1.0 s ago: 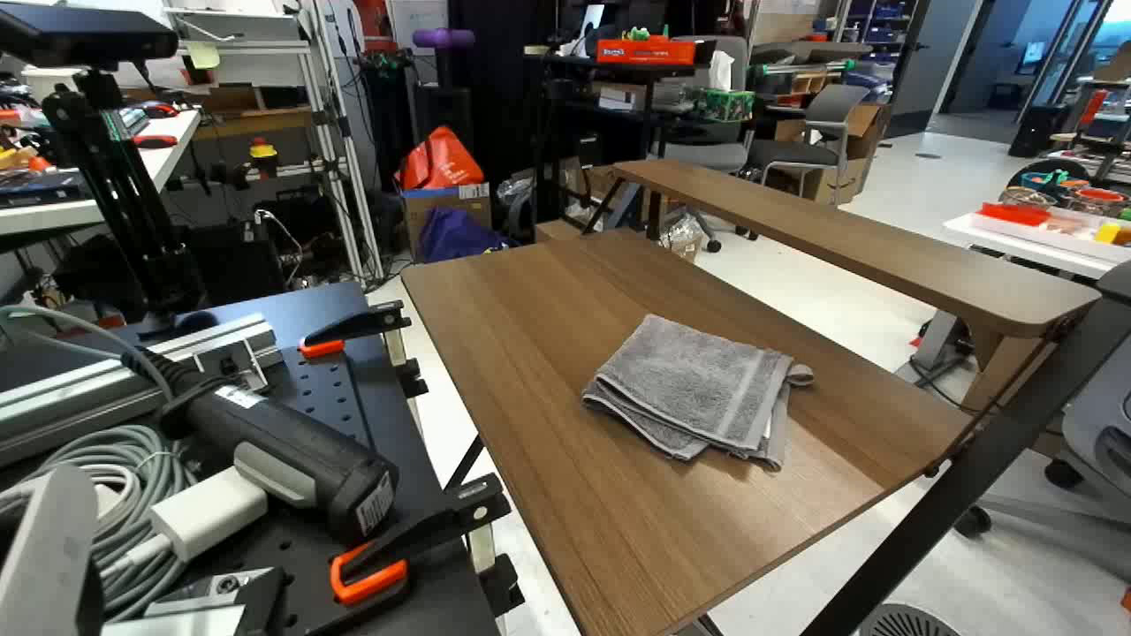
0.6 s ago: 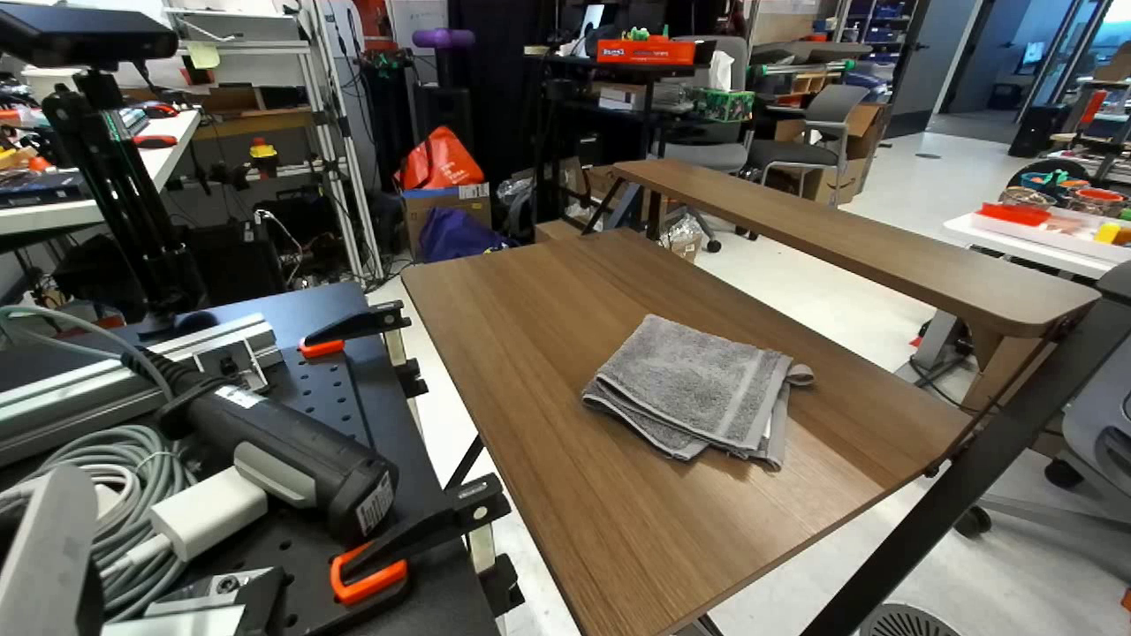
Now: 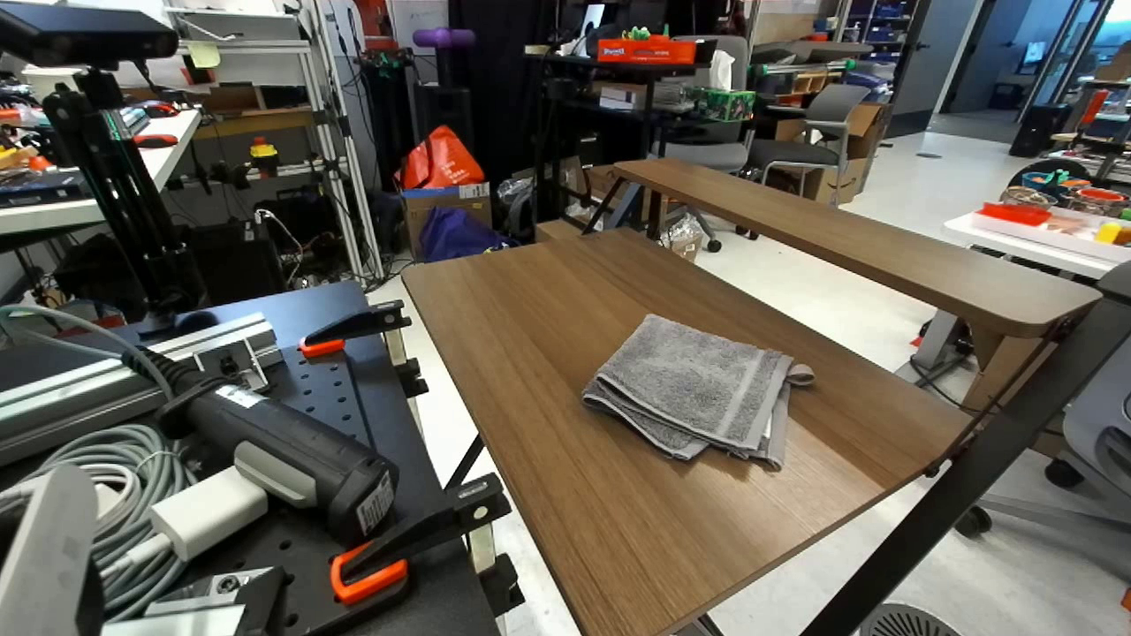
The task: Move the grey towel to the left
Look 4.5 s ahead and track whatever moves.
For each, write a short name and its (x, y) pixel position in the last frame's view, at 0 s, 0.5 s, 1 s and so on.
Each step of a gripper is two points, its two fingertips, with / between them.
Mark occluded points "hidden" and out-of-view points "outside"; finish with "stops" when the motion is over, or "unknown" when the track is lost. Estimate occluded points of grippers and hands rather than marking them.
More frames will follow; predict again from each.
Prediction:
grey towel: (695, 387) (695, 387) (695, 387) (695, 387) (695, 387) (695, 387) (695, 387) (676, 374) (638, 336) (604, 305)
gripper: outside (450, 48)/(457, 20) (516, 213)/(529, 158) (567, 319)/(582, 251) (652, 379)/(658, 308) (695, 422)/(699, 355) (710, 419)/(712, 360) (684, 406)/(679, 359) (648, 358)/(637, 322) (612, 318)/(599, 288)

